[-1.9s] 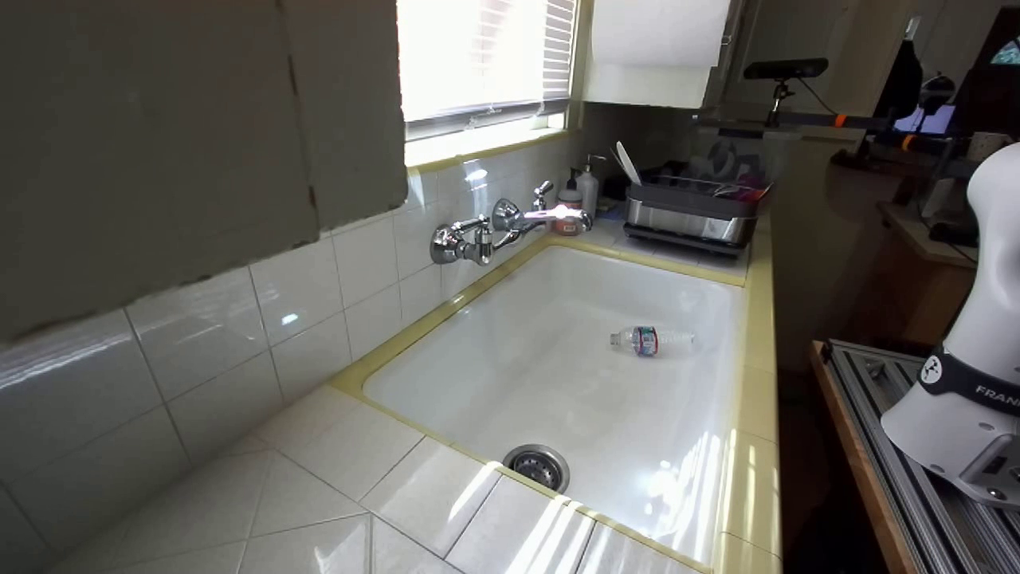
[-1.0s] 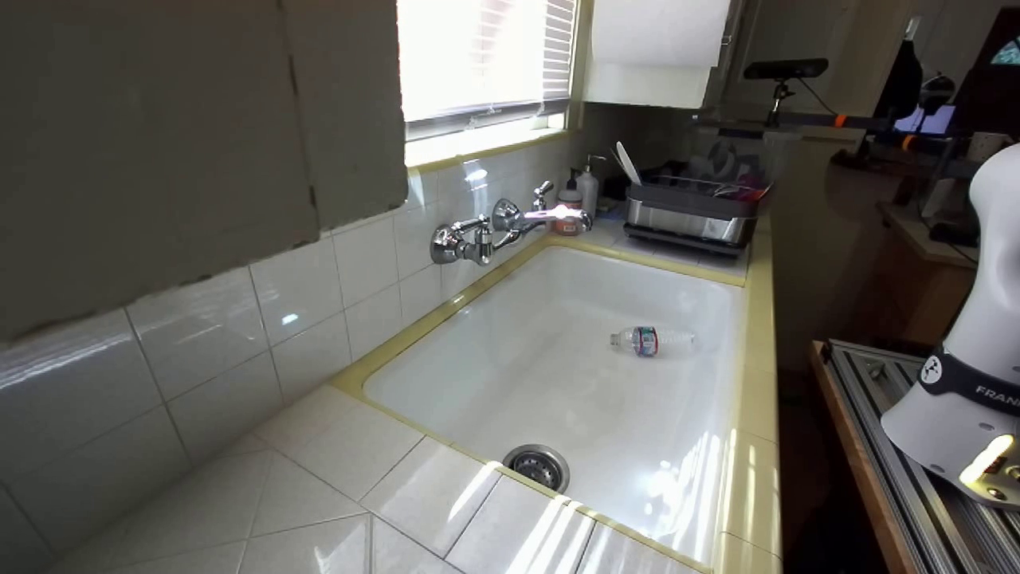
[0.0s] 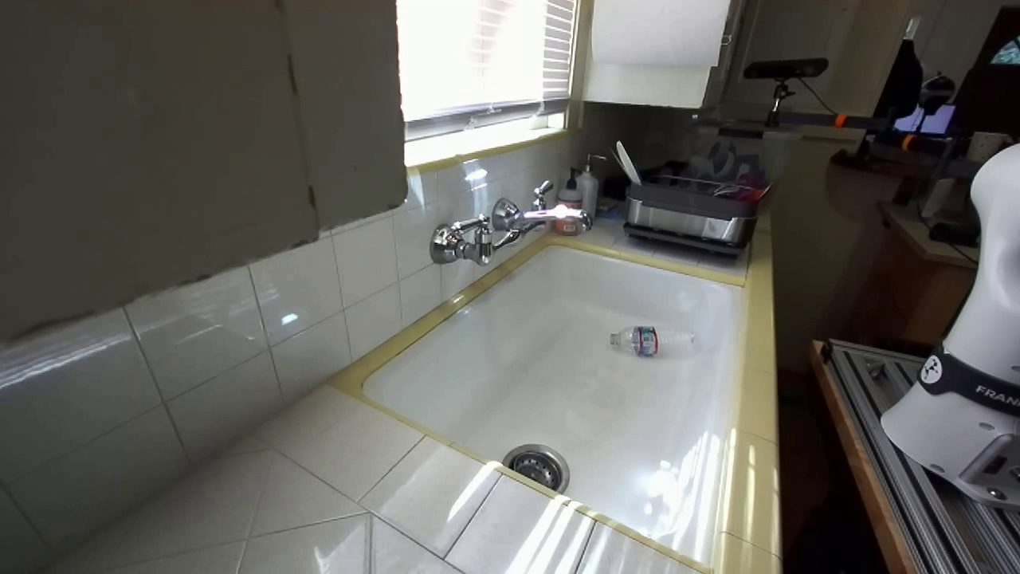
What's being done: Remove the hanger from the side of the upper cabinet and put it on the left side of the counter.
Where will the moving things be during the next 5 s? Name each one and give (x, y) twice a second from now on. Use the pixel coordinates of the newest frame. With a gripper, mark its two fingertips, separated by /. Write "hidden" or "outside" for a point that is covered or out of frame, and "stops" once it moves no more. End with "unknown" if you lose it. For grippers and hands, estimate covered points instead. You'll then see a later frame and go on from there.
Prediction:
white plastic hanger: hidden hidden hidden (597, 12) (657, 51) (535, 321) (437, 492) (411, 501) stops
gripper: outside outside outside (388, 14)/(376, 2) (361, 72)/(349, 62) (359, 145)/(347, 137) (358, 145)/(347, 137) (358, 144)/(347, 137) (358, 144)/(347, 137) (427, 186)/(418, 183) (499, 207)/(475, 207)

